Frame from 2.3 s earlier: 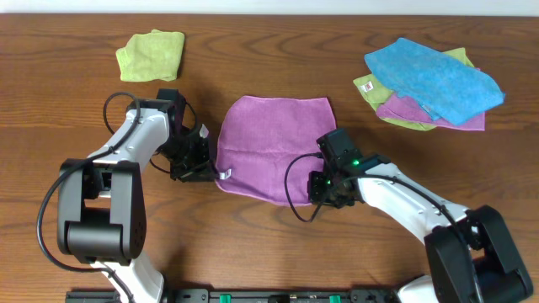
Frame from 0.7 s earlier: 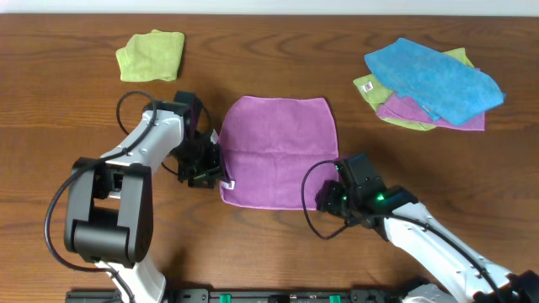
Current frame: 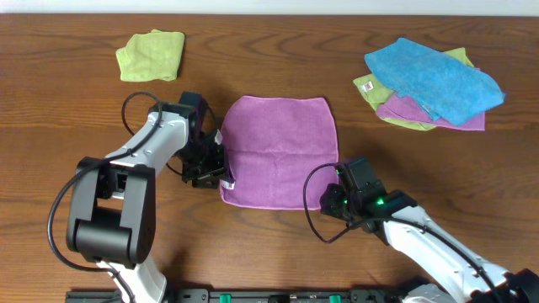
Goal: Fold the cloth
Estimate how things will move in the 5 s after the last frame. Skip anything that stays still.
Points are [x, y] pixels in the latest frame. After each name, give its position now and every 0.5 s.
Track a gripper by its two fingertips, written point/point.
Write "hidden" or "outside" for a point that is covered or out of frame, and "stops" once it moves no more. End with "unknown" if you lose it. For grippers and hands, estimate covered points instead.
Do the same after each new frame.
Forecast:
robot's left gripper: [218, 187]/[232, 182] [218, 197]/[232, 192] [229, 194]/[242, 190] [234, 194]/[235, 194] [230, 194]/[231, 194] [236, 182]/[236, 181] [236, 182]/[237, 181] [236, 182]/[237, 181] [236, 182]/[237, 181] [236, 181]/[237, 180] [240, 171]/[240, 171]
robot's right gripper: [321, 200]/[335, 205] [325, 195]/[340, 200] [323, 190]/[336, 194] [324, 195]/[326, 195] [326, 204]/[326, 204] [317, 189]/[338, 196] [317, 199]/[342, 209] [327, 215]/[339, 221] [336, 207]/[342, 211] [338, 207]/[338, 207] [333, 196]/[333, 196]

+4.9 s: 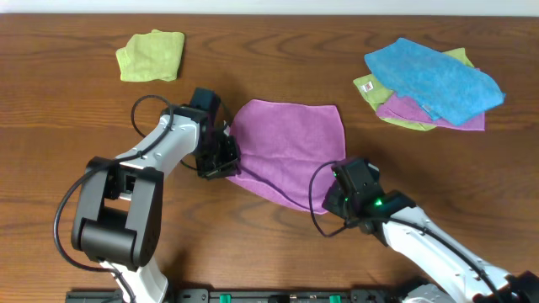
purple cloth: [287, 153] [286, 146] [285, 139] [285, 132] [285, 130] [286, 126] [288, 124] stops
robot's left gripper: [239, 173]/[239, 173] [236, 164]/[237, 164] [237, 142]/[237, 142] [240, 128]/[240, 128] [239, 117]/[240, 117] [235, 103]/[236, 102] [244, 97]/[245, 97] [244, 97]/[245, 97] [239, 96]/[240, 95] [238, 97]/[238, 97] [234, 100]/[238, 98]
robot's right gripper: [335, 201]/[335, 201] [338, 187]/[338, 187] [335, 170]/[335, 170] [339, 149]/[339, 149] [336, 141]/[336, 141] [338, 118]/[338, 118] [339, 118]/[339, 118] [344, 112]/[344, 112] [343, 112]/[343, 112] [343, 111]/[343, 111] [335, 111]/[354, 116]

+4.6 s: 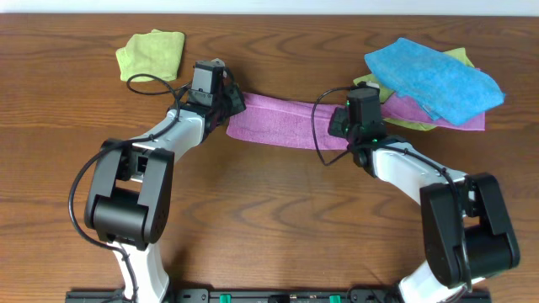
purple cloth: [289, 121] [289, 121] [289, 121] [289, 121] [289, 122] [287, 123] [287, 123] [287, 123] [278, 122] [261, 120] [251, 118]
robot's left gripper: [238, 98]/[238, 97] [227, 103]/[244, 96] [217, 110]/[247, 99] [227, 109]/[257, 99] [248, 113]/[277, 106] [243, 118]/[272, 110] [243, 118]/[272, 110] [243, 117]/[272, 110] [233, 116]/[262, 107] [229, 116]/[258, 106] [228, 116]/[256, 105]
robot's right gripper: [344, 113]/[344, 113] [328, 109]/[361, 117] [329, 117]/[364, 126] [332, 125]/[368, 134] [331, 124]/[368, 133] [332, 133]/[369, 142] [322, 126]/[356, 135] [337, 132]/[337, 132] [330, 126]/[330, 126] [294, 113]/[294, 113] [271, 101]/[271, 101]

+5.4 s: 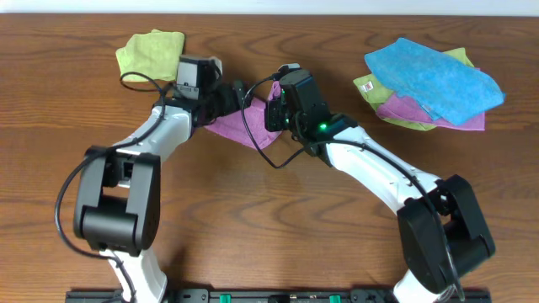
purple cloth: [246, 118] [244, 117] [239, 115] stops
robot's left gripper: [224, 105]/[252, 94] [199, 102]/[229, 89] [150, 102]/[181, 85] [150, 104]/[182, 88] [150, 104]/[182, 88] [150, 104]/[182, 89] [150, 106]/[183, 92] [150, 109]/[183, 95] [171, 111]/[204, 101] [184, 128]/[219, 116] [209, 136]/[240, 121]
robot's right gripper: [269, 104]/[269, 104] [267, 103]/[267, 103] [250, 103]/[250, 103] [236, 95]/[236, 95] [220, 101]/[220, 101] [224, 87]/[224, 87] [214, 107]/[214, 107] [192, 109]/[227, 97] [227, 114]/[268, 107] [270, 107]/[311, 110] [291, 87]/[332, 93]

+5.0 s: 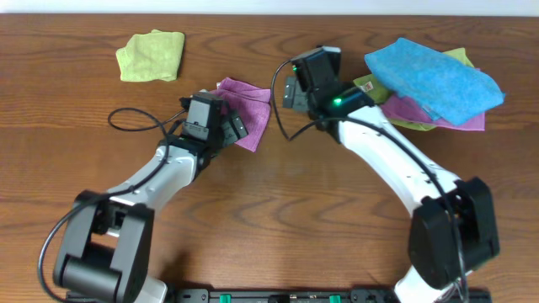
purple cloth: [237, 114] [237, 114] [242, 112] [241, 107] [228, 100] [215, 93] [197, 81] [172, 61] [147, 42] [139, 31] [144, 32]
robot's left gripper: [209, 136]/[240, 121] [215, 135]/[242, 117] [218, 125]/[242, 105] [229, 120]/[229, 119] [233, 111]/[234, 111] [211, 93]/[212, 92] [191, 53]/[191, 52] [139, 25]/[139, 24] [134, 21]/[134, 20] [134, 24]/[135, 23] [140, 24]/[140, 23]
robot's right gripper: [294, 85]/[335, 91] [309, 79]/[351, 82] [309, 79]/[351, 82] [311, 79]/[353, 80] [312, 79]/[355, 80] [308, 80]/[349, 81] [304, 82]/[345, 82] [302, 83]/[343, 83] [301, 84]/[343, 81] [301, 84]/[342, 76] [300, 82]/[341, 72]

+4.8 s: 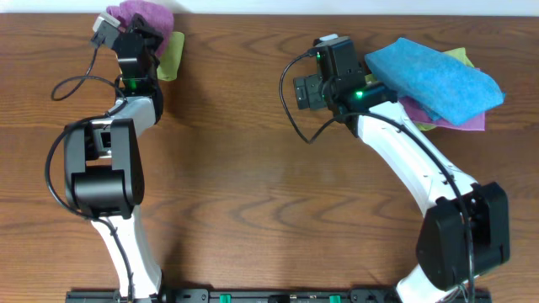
purple cloth: [141, 29] [149, 37] [153, 44] [142, 44] stops
robot's left gripper: [136, 18]/[136, 17] [151, 36]/[151, 35] [147, 48]/[147, 47] [123, 60]/[134, 44] [122, 58]/[141, 33] [97, 74]/[132, 52] [93, 144]/[137, 125] [93, 198]/[139, 178] [104, 209]/[149, 191] stops
robot's right gripper: [301, 84]/[342, 75] [300, 81]/[341, 72] [300, 81]/[341, 72] [296, 82]/[336, 72] [295, 82]/[335, 72] [297, 89]/[338, 83] [348, 102]/[392, 103] [388, 164]/[435, 169] [387, 206]/[433, 207] [383, 202]/[427, 206] [382, 210]/[425, 214]

